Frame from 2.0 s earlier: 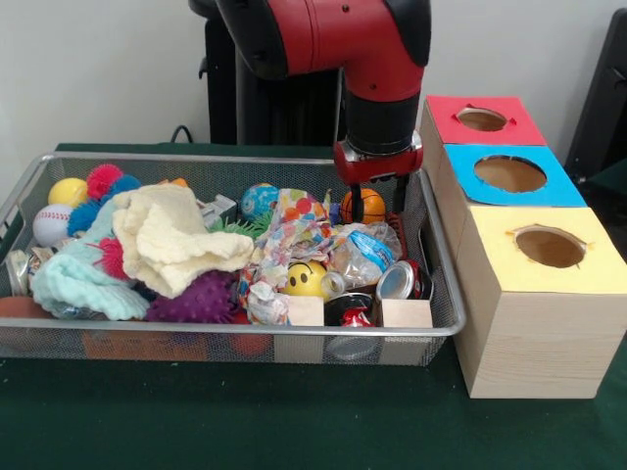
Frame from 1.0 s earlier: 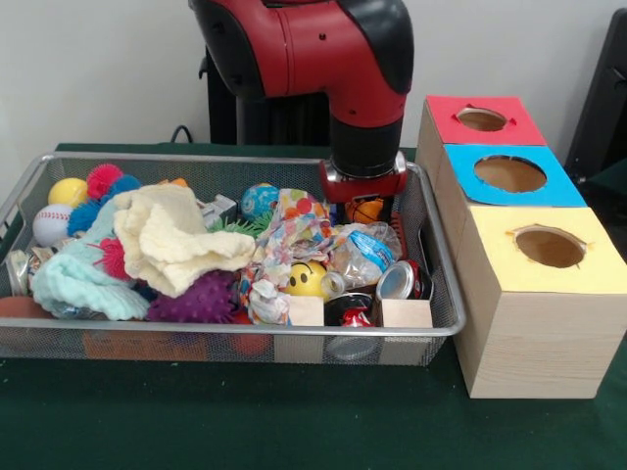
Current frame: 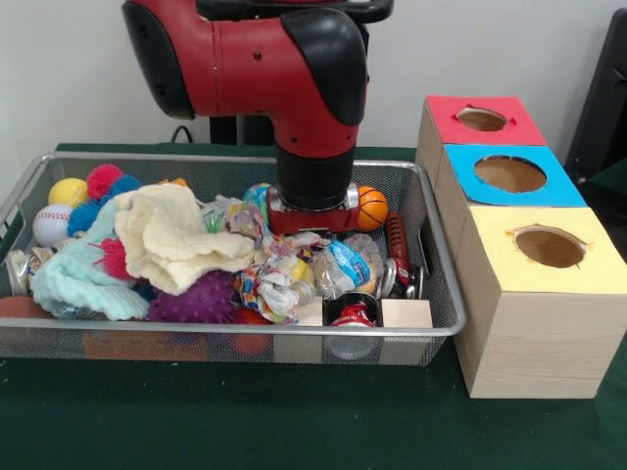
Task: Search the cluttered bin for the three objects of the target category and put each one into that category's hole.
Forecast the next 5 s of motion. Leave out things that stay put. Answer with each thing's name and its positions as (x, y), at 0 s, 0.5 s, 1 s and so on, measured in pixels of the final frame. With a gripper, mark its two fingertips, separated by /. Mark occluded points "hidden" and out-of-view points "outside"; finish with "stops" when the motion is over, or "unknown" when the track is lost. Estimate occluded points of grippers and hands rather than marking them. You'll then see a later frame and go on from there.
cream cloth: (174, 238) (160, 250) (125, 253) (127, 253) (129, 254) (132, 254) (132, 254) (132, 254) (133, 254) stops
twisted polka-dot paper: (270, 278) (243, 270) (208, 263) (200, 258) (200, 255) (206, 257) (206, 257) (206, 257) (206, 257) (204, 257) (200, 256)
crumpled polka-dot paper: (257, 229) (216, 227) (181, 215) (184, 199) (214, 195) (263, 211) stops
crushed plastic bottle: (345, 266) (345, 271) (345, 271) (344, 271) (343, 271) (343, 271) (343, 271) (343, 271) (341, 272) (326, 283) (309, 291)
yellow smiley ball: (291, 279) (288, 283) (272, 277) (275, 275) stops
green spiky toy: (240, 235) (274, 245) (271, 247) (268, 246) stops
gripper: (328, 269)/(295, 272) (287, 263)/(252, 264) (254, 258)/(216, 260) (243, 244)/(205, 246) (276, 170)/(237, 171) (311, 136)/(273, 138) (349, 162)/(315, 166) (401, 212)/(371, 220) (408, 237)/(378, 246) (402, 261)/(370, 269) (384, 288)/(349, 296)

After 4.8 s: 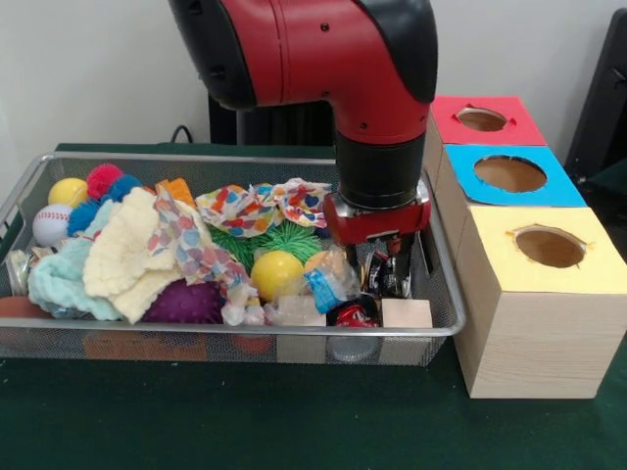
twisted polka-dot paper: (204, 257) (197, 255) (194, 257) (196, 259) (196, 274) (197, 294) (200, 301) stops
crumpled polka-dot paper: (264, 208) (261, 208) (260, 208) (263, 209) (266, 208) (266, 207) (266, 206) (266, 201) (268, 196) (271, 198) (276, 200)
crushed plastic bottle: (318, 288) (300, 295) (288, 292) (285, 285) (281, 274) (300, 267) (335, 275) (342, 278) stops
gripper: (389, 284)/(355, 292) (375, 289)/(339, 297) (364, 289)/(328, 296) (302, 278)/(263, 283) (238, 267)/(197, 269) (240, 248)/(200, 250) (254, 214)/(217, 216) (272, 188)/(240, 191) (273, 165)/(245, 168) (294, 184)/(267, 189) (329, 189)/(304, 195)

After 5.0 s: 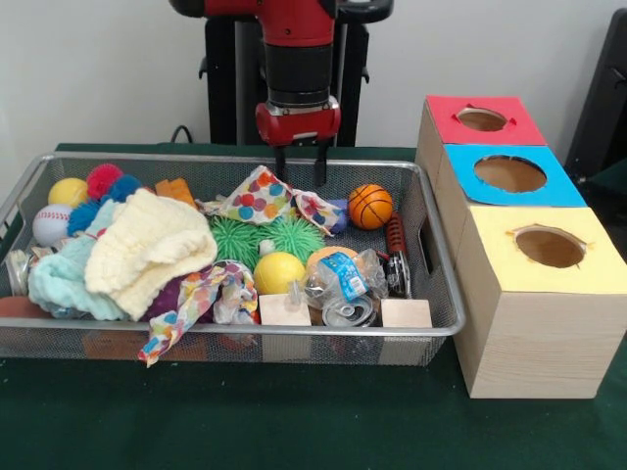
small orange basketball: (370, 207) (392, 195) (392, 195) (389, 200) (364, 233) (369, 233) stops
gripper: (313, 185)/(287, 191) (364, 201)/(339, 208) (361, 203)/(335, 208) (352, 180)/(325, 183) (304, 137)/(275, 139) (292, 131)/(262, 133) (297, 131)/(266, 135) (275, 125)/(243, 129) (239, 140)/(205, 143) (217, 162)/(181, 165) (199, 185)/(161, 188)

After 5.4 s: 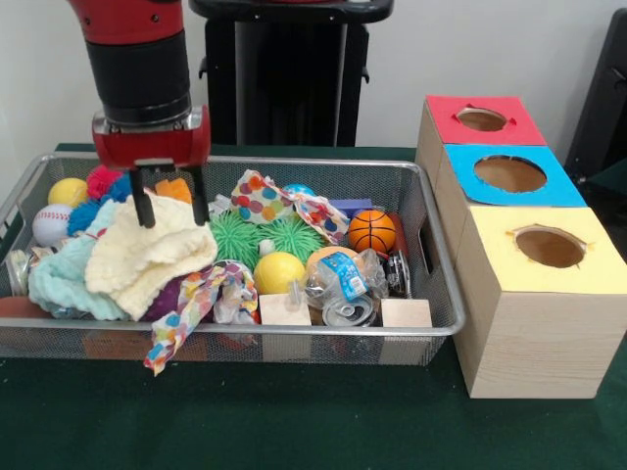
cream cloth: (147, 251) (157, 262) (181, 246) (203, 229) (211, 227) (211, 230) stops
twisted polka-dot paper: (202, 305) (203, 310) (207, 301) (212, 305) (215, 309) stops
crumpled polka-dot paper: (286, 203) (286, 203) (287, 203) (297, 201) (309, 196) (316, 194) stops
green spiky toy: (265, 240) (265, 240) (267, 238) (291, 240) (305, 242) stops
gripper: (191, 227)/(150, 230) (202, 276)/(163, 281) (217, 268)/(179, 273) (304, 232)/(272, 238) (356, 218)/(325, 220) (365, 185)/(334, 185) (312, 120)/(280, 117) (235, 78)/(203, 72) (242, 121)/(208, 117) (238, 169)/(205, 166) (221, 231)/(186, 228)

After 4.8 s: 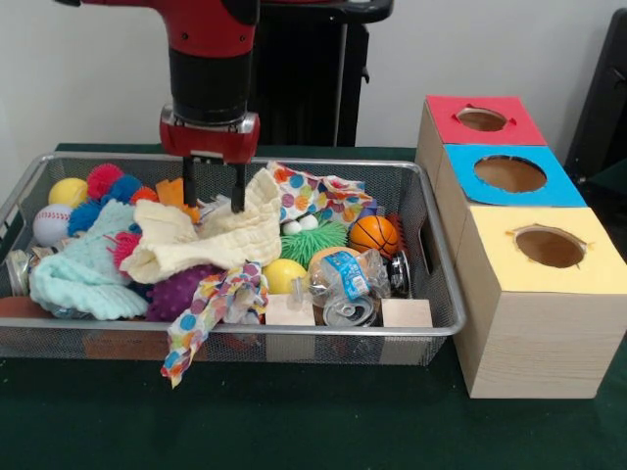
cream cloth: (211, 230) (207, 237) (218, 244) (227, 247) (231, 247) (236, 246) (251, 247) (263, 247) (273, 244) (281, 235) (289, 227)
twisted polka-dot paper: (215, 309) (215, 309) (217, 306) (222, 307) (223, 307) (224, 307) (226, 305) (227, 305) (229, 305) stops
crumpled polka-dot paper: (318, 195) (314, 196) (316, 197) (320, 199) (322, 199) (325, 200) (327, 199) (327, 199) (328, 199) stops
crushed plastic bottle: (345, 276) (345, 276) (347, 275) (354, 273) (356, 272) (357, 272) (368, 272) (374, 273) (377, 273) stops
yellow smiley ball: (284, 283) (284, 283) (288, 283) (297, 284) (300, 284) (302, 284) (311, 285) (315, 284) stops
green spiky toy: (306, 242) (306, 242) (308, 242) (312, 243) (312, 243) (315, 244) (318, 239) (319, 235) (318, 231) (311, 225) (305, 221)
gripper: (227, 211)/(192, 208) (217, 256)/(182, 253) (231, 282)/(198, 279) (249, 295)/(215, 291) (250, 295)/(217, 289) (255, 295)/(222, 288) (275, 294)/(245, 286) (282, 291)/(281, 290) (285, 285)/(284, 285) (296, 260)/(295, 260) (305, 245)/(304, 245)

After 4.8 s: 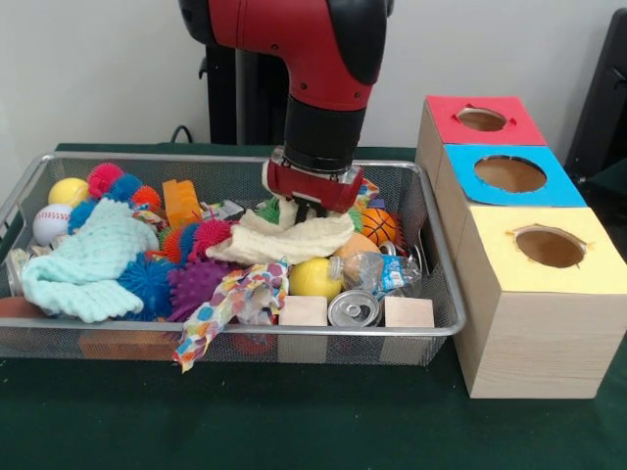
cream cloth: (284, 229) (297, 224) (321, 207) (326, 197) (328, 199) (332, 203) (329, 202) (324, 201) stops
mint cloth: (85, 265) (85, 265) (85, 265) (85, 265) (85, 265) (85, 265) (85, 265) (85, 265) (78, 271) (67, 279) (60, 285)
green spiky toy: (307, 221) (302, 220) (282, 229) (276, 232) stops
gripper: (300, 251)/(300, 250) (310, 237)/(309, 237) (335, 178)/(334, 178) (342, 153)/(341, 153) (357, 163)/(343, 159) (377, 166)/(343, 160) (329, 180)/(297, 173) (233, 199)/(202, 191) (187, 229)/(157, 221) (167, 278)/(134, 273) (164, 286)/(129, 284)

